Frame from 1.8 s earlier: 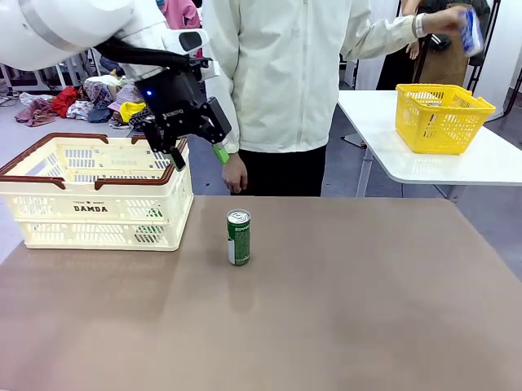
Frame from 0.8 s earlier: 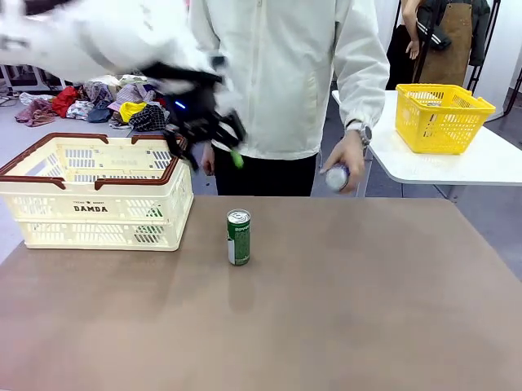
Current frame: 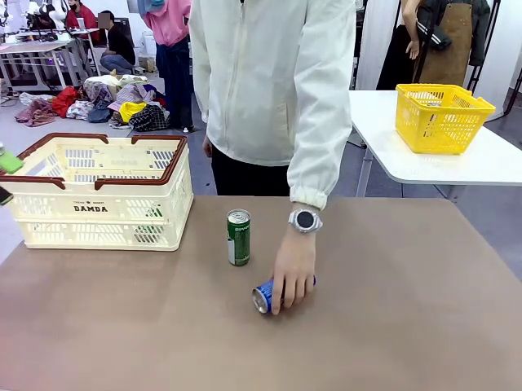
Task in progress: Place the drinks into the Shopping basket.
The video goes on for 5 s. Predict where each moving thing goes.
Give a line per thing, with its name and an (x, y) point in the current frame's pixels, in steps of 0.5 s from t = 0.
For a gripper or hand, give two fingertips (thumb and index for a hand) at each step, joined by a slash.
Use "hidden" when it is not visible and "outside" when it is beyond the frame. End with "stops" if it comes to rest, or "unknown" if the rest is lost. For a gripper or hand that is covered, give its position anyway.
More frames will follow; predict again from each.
human hand on the left: (213, 155)/(210, 158) (212, 159)/(208, 162) (223, 172)/(218, 175) (234, 180)/(229, 183) (227, 179)/(222, 182) (222, 178)/(217, 181) stops
human hand on the right: (273, 281)/(275, 314) (263, 264)/(290, 297) (336, 186)/(341, 190) (340, 192)/(344, 195) (329, 188)/(333, 192) (319, 185)/(323, 189) (316, 185)/(320, 189) (312, 183)/(316, 187) (312, 180)/(316, 184) (311, 182)/(315, 187) (311, 184)/(315, 189)
robot's left gripper: (15, 174)/(10, 201) (10, 184)/(12, 210) (136, 157)/(107, 179) (236, 180)/(195, 184) (263, 195)/(224, 193) (260, 198)/(222, 196) (252, 210)/(215, 206) (257, 228)/(220, 224) (261, 227)/(225, 224) (260, 230)/(223, 227) (254, 233)/(225, 231)

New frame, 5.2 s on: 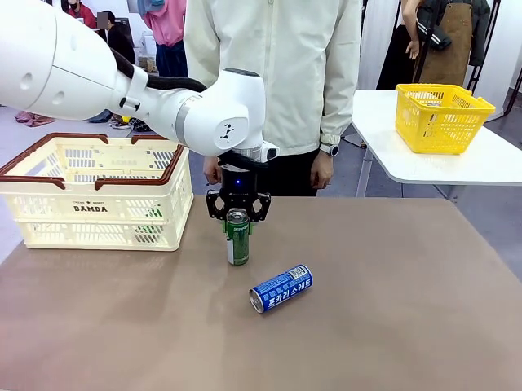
green soda can: (237, 237) (237, 237) (232, 211) (226, 178) (224, 172) (193, 124) (134, 101) (99, 132) (95, 164) (99, 169) (110, 184)
human hand on the left: (221, 181)/(214, 184) (221, 182)/(214, 185) (220, 184)/(214, 187) (220, 187)/(214, 190) (220, 189)/(214, 192) stops
robot's left gripper: (250, 233)/(227, 231) (250, 233)/(227, 231) (246, 207)/(223, 204) (237, 166)/(214, 163) (237, 168)/(215, 164) (210, 122)/(188, 119) (144, 93)/(124, 91) (101, 133)/(80, 134) (113, 166)/(93, 170) (110, 165)/(90, 168) (122, 180)/(102, 180)

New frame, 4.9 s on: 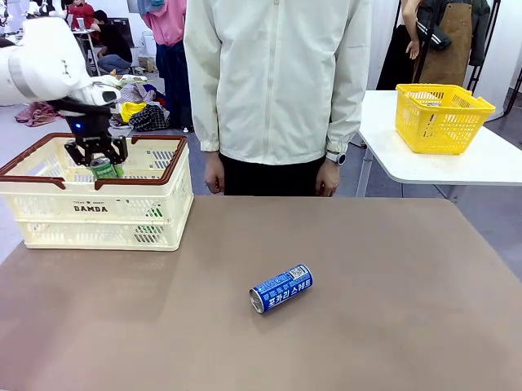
green soda can: (108, 182) (114, 194) (117, 200) hidden hidden hidden hidden hidden hidden hidden hidden
robot's left gripper: (120, 176)/(100, 177) (124, 193)/(105, 192) (126, 197)/(105, 195) (121, 175)/(90, 173) (97, 110)/(66, 115) (35, 92)/(33, 127) (16, 155)/(27, 195) (12, 145)/(23, 187) (12, 146)/(23, 188) (12, 146)/(23, 188) (34, 138)/(41, 177)

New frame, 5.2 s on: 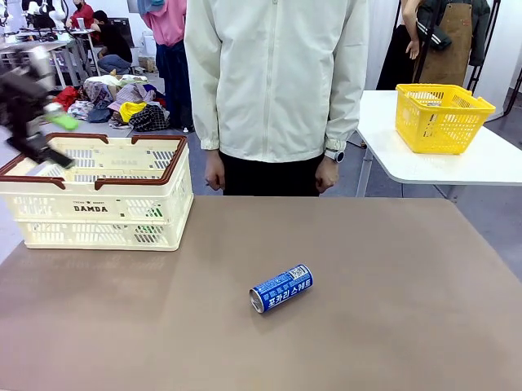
blue Pocari Sweat can: (281, 288) (281, 288) (281, 288) (281, 288) (281, 288) (281, 288) (281, 288) (281, 288) (276, 283) (274, 280) (273, 279)
robot's left gripper: (85, 132)/(81, 165) (236, 224)/(214, 213) (268, 258)/(233, 240) (272, 257)/(235, 241) (285, 266)/(247, 248) (312, 279)/(274, 259) (301, 282)/(285, 249) (300, 283)/(285, 250) (288, 288)/(277, 258) (290, 300)/(280, 272) (290, 300)/(280, 273)

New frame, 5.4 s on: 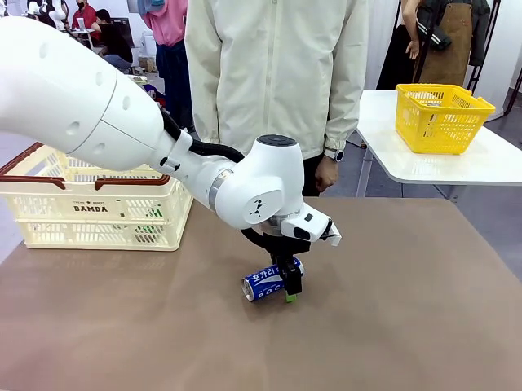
blue Pocari Sweat can: (272, 279) (269, 260) (266, 241) (260, 220) (253, 202) (214, 171) (129, 125) (71, 135) (29, 142) (51, 136) (73, 152)
robot's left gripper: (290, 299)/(280, 273) (287, 296)/(281, 281) (287, 292)/(283, 282) (272, 239)/(270, 231) (268, 231)/(266, 223) (257, 197)/(253, 190) (126, 138)/(119, 136) (53, 148)/(41, 149) (61, 154)/(49, 154) (79, 145)/(69, 145) (96, 156)/(86, 158)

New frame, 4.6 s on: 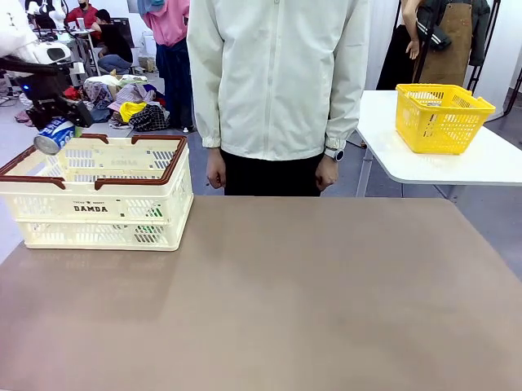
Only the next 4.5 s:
blue Pocari Sweat can: (55, 135) (77, 156) (78, 164) (79, 172) hidden hidden hidden hidden hidden hidden
robot's left gripper: (83, 143)/(72, 144) (98, 162)/(88, 163) (101, 178)/(91, 179) (97, 183)/(86, 184) (98, 183)/(84, 184) (103, 179)/(75, 180) (103, 176)/(73, 177) (86, 139)/(54, 141) (63, 117)/(49, 131) outside/(17, 154)

